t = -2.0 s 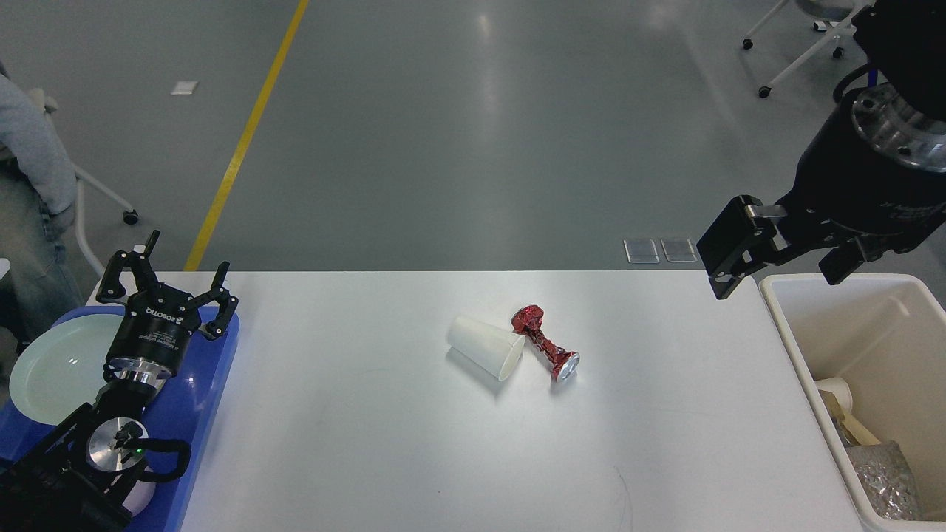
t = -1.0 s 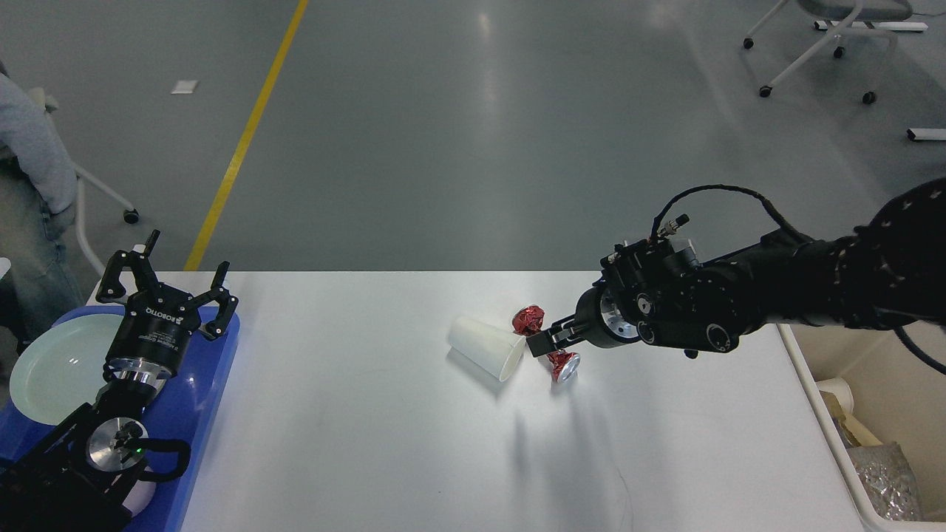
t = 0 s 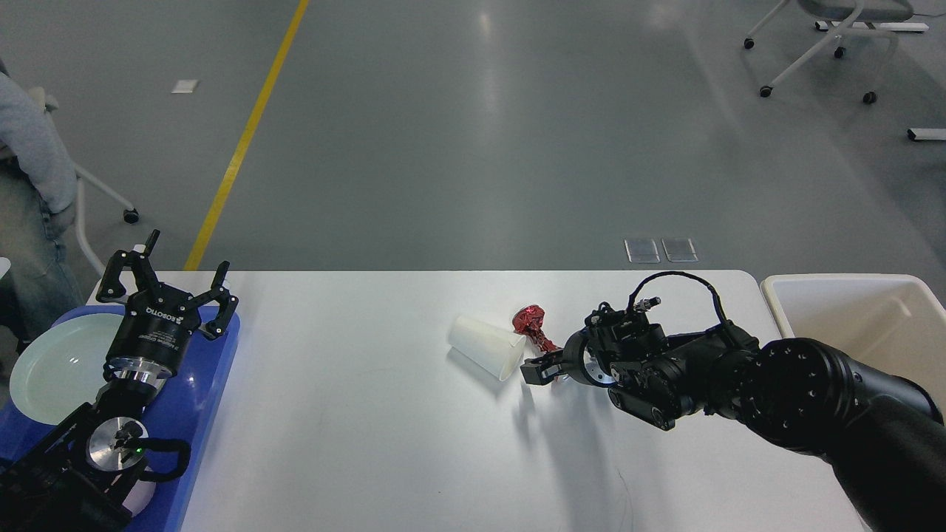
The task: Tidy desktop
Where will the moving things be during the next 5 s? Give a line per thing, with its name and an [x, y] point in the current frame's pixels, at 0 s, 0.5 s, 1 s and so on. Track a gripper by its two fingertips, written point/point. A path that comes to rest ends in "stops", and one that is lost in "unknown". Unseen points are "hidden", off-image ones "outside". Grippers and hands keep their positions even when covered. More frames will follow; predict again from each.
crushed red can: [545, 344] [545, 344] [545, 347] [580, 329] [638, 313] [714, 277] [763, 265] hidden [944, 399] [910, 408] hidden
robot's right gripper: [526, 366]/[570, 346] [531, 368]/[570, 350] [556, 365]/[556, 365] [579, 357]/[579, 357] [646, 346]/[646, 346] [740, 305]/[740, 305] [781, 298]/[781, 298] outside outside [911, 429]/[911, 429] [884, 417]/[945, 459]

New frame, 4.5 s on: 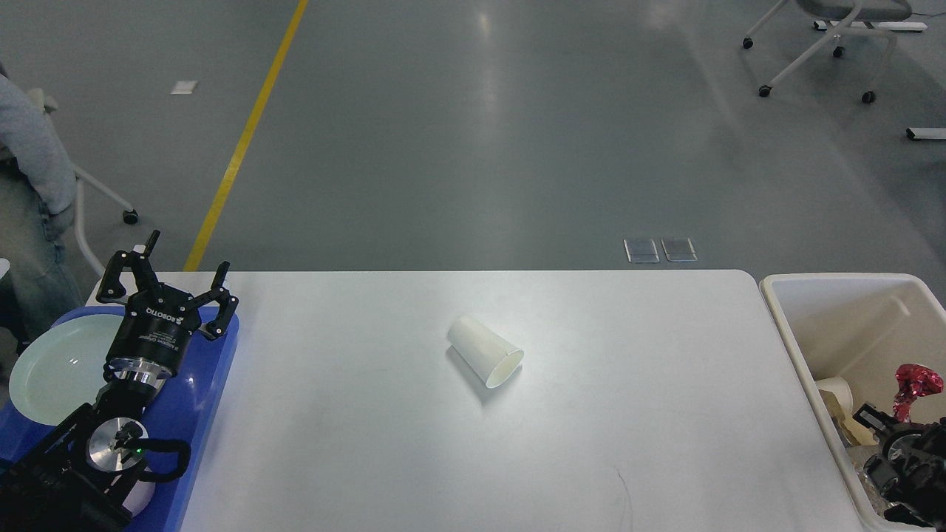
robot's right gripper: [906, 430]/[906, 430] [889, 414]/outside [899, 413]/outside [900, 319]/outside [806, 225]/[895, 225] [713, 233]/[812, 207] [704, 243]/[803, 215] [621, 276]/[703, 257] [512, 310]/[572, 314] [471, 340]/[518, 369] [461, 341]/[504, 371]

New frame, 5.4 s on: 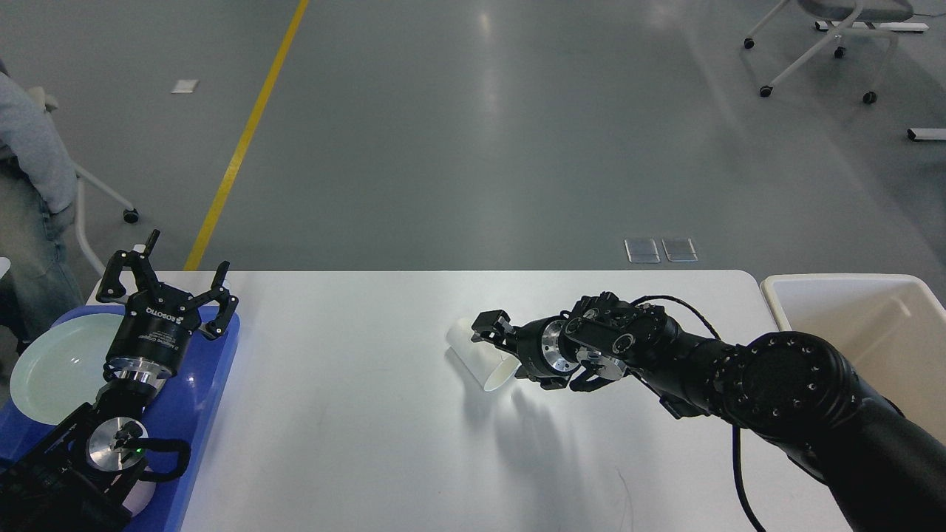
white paper cup: [483, 355] [484, 355] [496, 357] [554, 352] [658, 315] [754, 286] [838, 312] [944, 373] [928, 394] hidden hidden
robot's right gripper: [473, 339]/[513, 372] [472, 348]/[482, 360] [485, 364]/[485, 364] [539, 353]/[539, 353] [624, 321]/[624, 321] [733, 283]/[733, 283] [817, 306]/[817, 306] [929, 357]/[929, 357] [923, 400]/[923, 400] [863, 408]/[928, 443] [891, 391]/outside

